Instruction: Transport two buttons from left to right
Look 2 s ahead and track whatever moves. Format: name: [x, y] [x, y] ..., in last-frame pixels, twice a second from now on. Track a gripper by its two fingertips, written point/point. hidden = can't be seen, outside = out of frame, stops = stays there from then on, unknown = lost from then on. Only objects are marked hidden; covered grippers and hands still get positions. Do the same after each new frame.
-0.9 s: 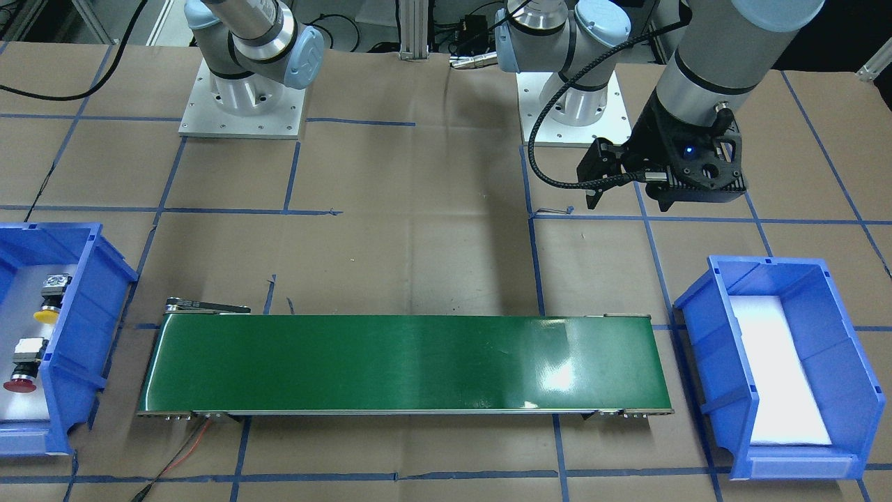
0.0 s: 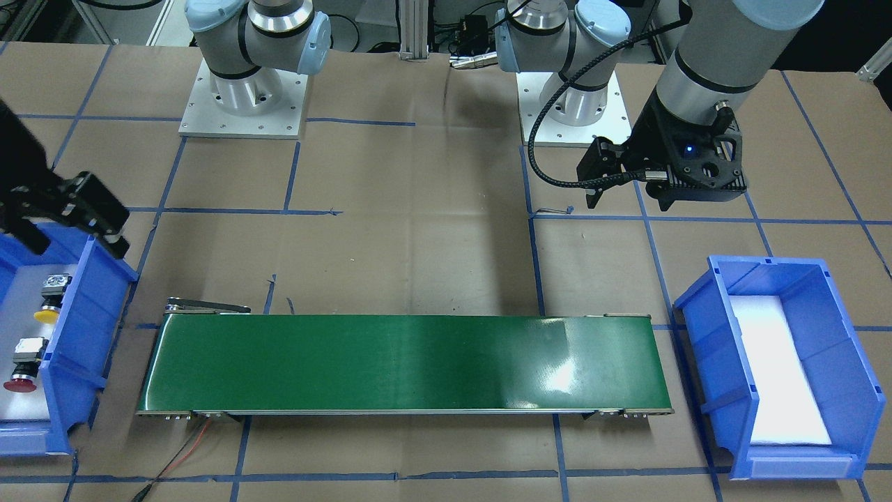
robot's right gripper: [116, 254]/[42, 249] [216, 180]/[148, 176] [253, 167]/[185, 164] stops

